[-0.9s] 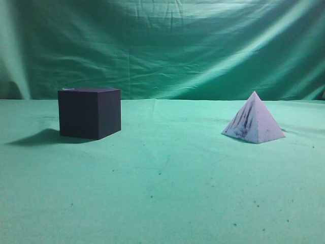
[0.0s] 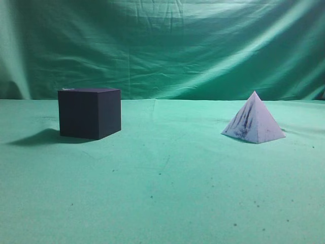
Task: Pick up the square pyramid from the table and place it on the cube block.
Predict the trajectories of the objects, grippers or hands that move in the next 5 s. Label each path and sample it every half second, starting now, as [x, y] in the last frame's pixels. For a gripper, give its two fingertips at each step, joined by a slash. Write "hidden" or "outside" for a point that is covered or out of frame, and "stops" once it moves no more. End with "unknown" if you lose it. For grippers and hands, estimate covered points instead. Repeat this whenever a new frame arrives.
white square pyramid: [254, 122] [254, 122] [254, 122] [254, 122] [254, 122] [254, 122] [248, 95] [241, 68] [212, 54] [151, 62] [89, 71]
black robot gripper: outside outside outside outside [245, 53]/[298, 57] [232, 117]/[275, 112] [229, 95]/[266, 89] [227, 70]/[259, 62] [201, 58]/[230, 50] [138, 66]/[167, 58] [76, 74]/[105, 67]

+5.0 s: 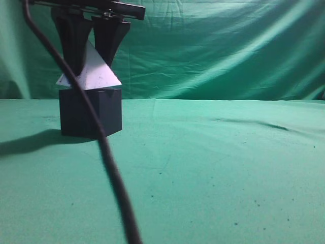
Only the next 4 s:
black robot gripper: [76, 74]/[105, 67] [66, 74]/[110, 68] outside outside outside outside outside outside outside

